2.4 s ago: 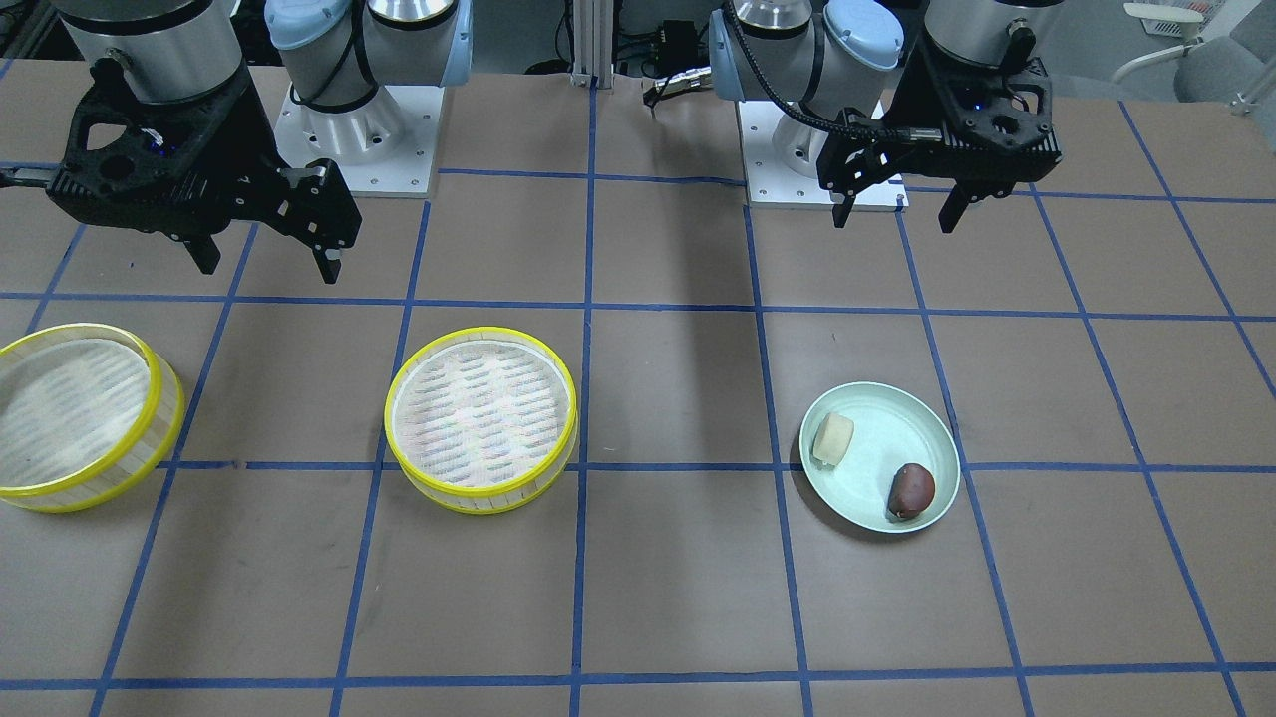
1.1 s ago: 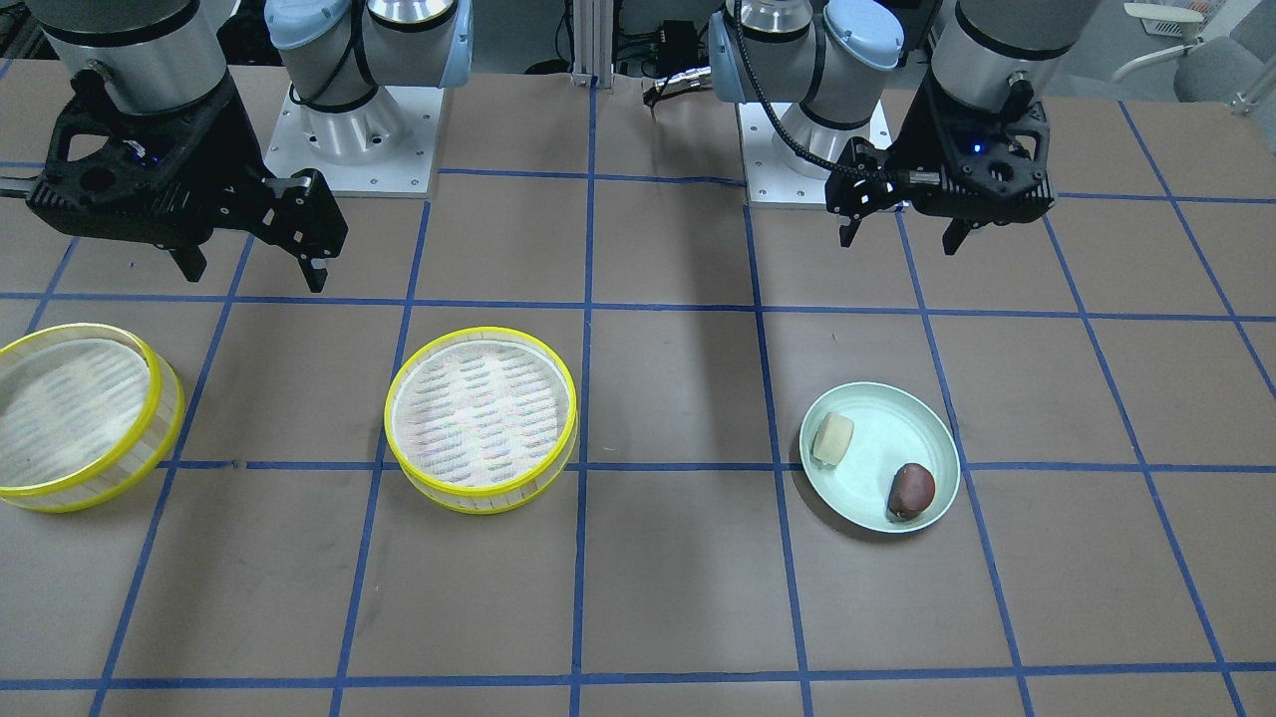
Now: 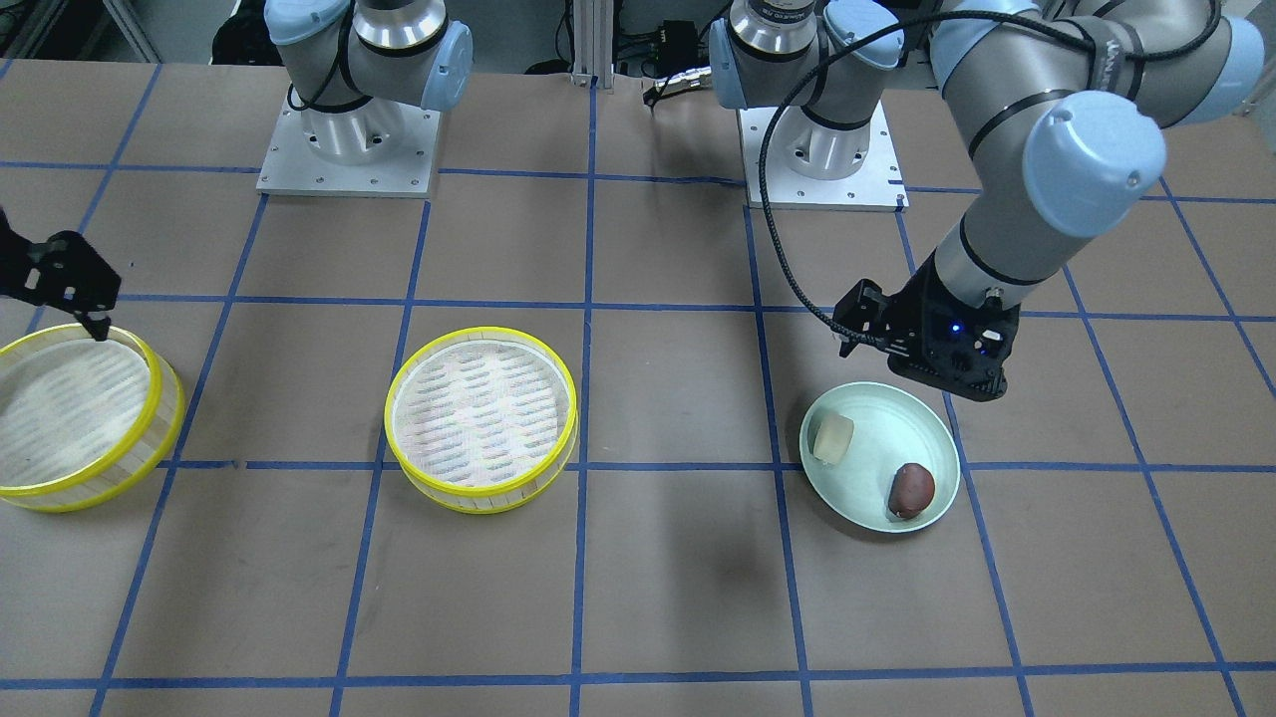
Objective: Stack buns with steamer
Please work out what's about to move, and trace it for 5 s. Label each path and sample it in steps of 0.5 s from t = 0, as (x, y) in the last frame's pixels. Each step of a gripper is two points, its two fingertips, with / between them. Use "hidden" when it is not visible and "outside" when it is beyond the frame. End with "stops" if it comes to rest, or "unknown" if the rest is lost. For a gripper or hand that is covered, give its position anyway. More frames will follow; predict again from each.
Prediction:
yellow-rimmed steamer tray: (76, 416) (76, 416) (76, 416) (76, 416) (89, 398) (104, 377) (132, 364) (179, 361) (227, 363) (276, 366) (337, 372)
cream-white bun: (833, 438) (833, 438) (833, 438) (833, 438) (831, 437) (829, 437) (768, 427) (610, 404) (552, 396) (538, 395) hidden
robot's left gripper: (928, 375)/(847, 349) (886, 412)/(818, 385) (881, 439)/(830, 413) (865, 443)/(816, 421) (849, 441)/(819, 429) (843, 441)/(838, 439) (777, 432)/(771, 432) (605, 392)/(600, 392) (542, 377)/(538, 376) (545, 374)/(517, 372) (567, 375)/(498, 374)
robot's right gripper: (104, 333)/outside outside outside outside outside outside (11, 370)/(0, 372) (63, 355)/(52, 355) (109, 362)/(99, 363) (161, 360)/(152, 360) (220, 356)/(211, 357)

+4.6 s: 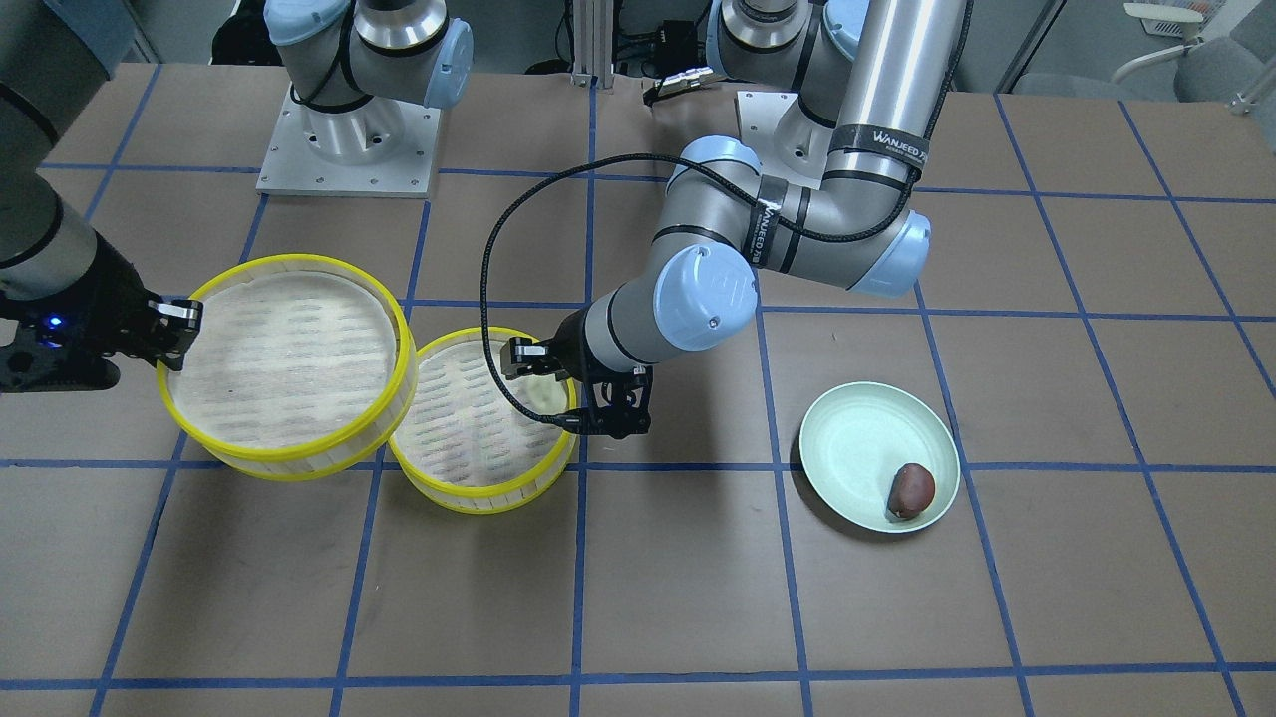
yellow-rimmed steamer tray: (289, 366) (355, 374) (421, 381) (474, 387) (471, 390) stops
dark brown bun: (911, 488) (911, 488) (911, 488) (911, 488) (911, 488) (911, 488) (910, 488) (907, 488) (907, 488) (802, 450) (686, 408)
robot's left gripper: (550, 374)/(512, 373) (581, 384)/(511, 383) (753, 438)/(677, 434) (911, 462)/(832, 452) (949, 473)/(873, 451) (948, 485)/(876, 457) (944, 496)/(876, 464) (925, 492)/(882, 471) (919, 483)/(906, 478) (832, 446)/(822, 444) (680, 396)/(671, 395)
robot's right gripper: (179, 360)/(170, 361) (232, 356)/(223, 356) (337, 375)/(329, 376) (383, 393)/(375, 394) (376, 401)/(368, 402) (389, 402)/(358, 406) (382, 373)/(291, 383) (352, 238)/(238, 246) (349, 212)/(237, 216) stops

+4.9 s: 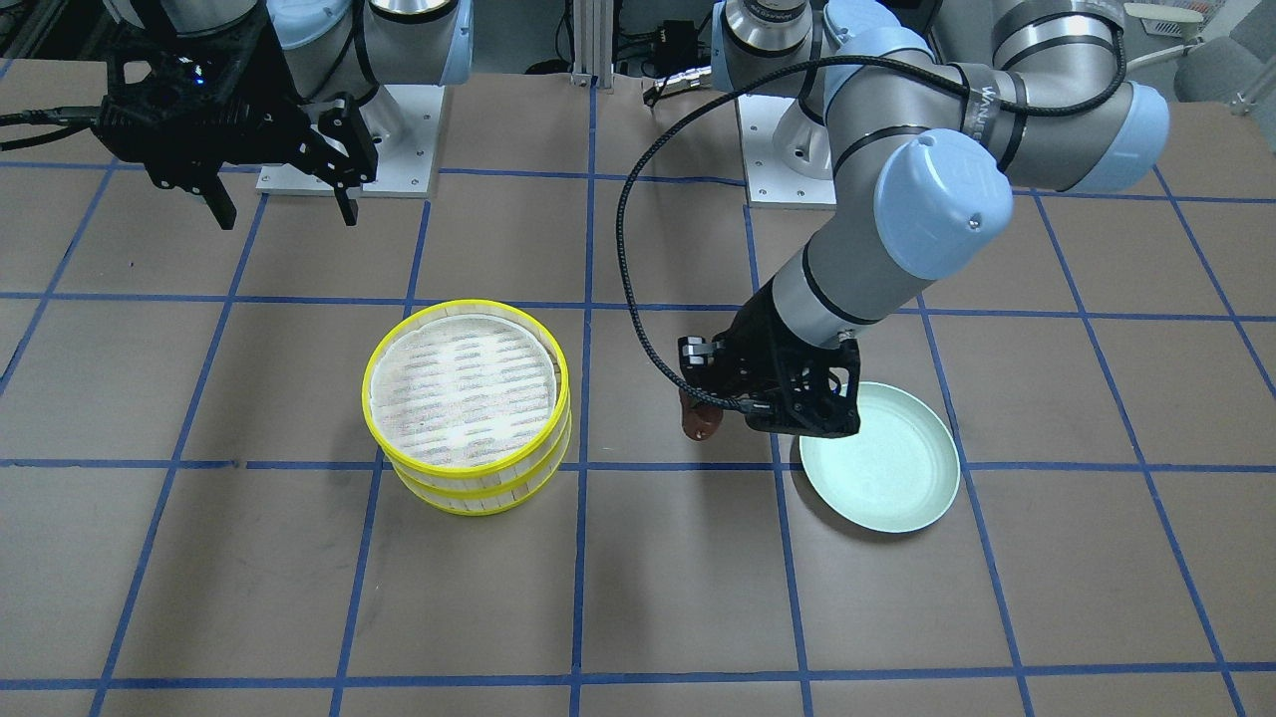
dark brown bun: (700, 412) (619, 389) (538, 366) (508, 366) (495, 373) (484, 378) stops
robot's left gripper: (703, 403)/(694, 402) (571, 359)/(563, 358) (525, 348)/(518, 347) (536, 354)/(497, 352) (551, 349)/(480, 347) (600, 362)/(522, 359) (789, 366)/(699, 362) (948, 302)/(847, 296) (971, 247)/(868, 244) (964, 240)/(862, 235) (958, 239)/(857, 234)

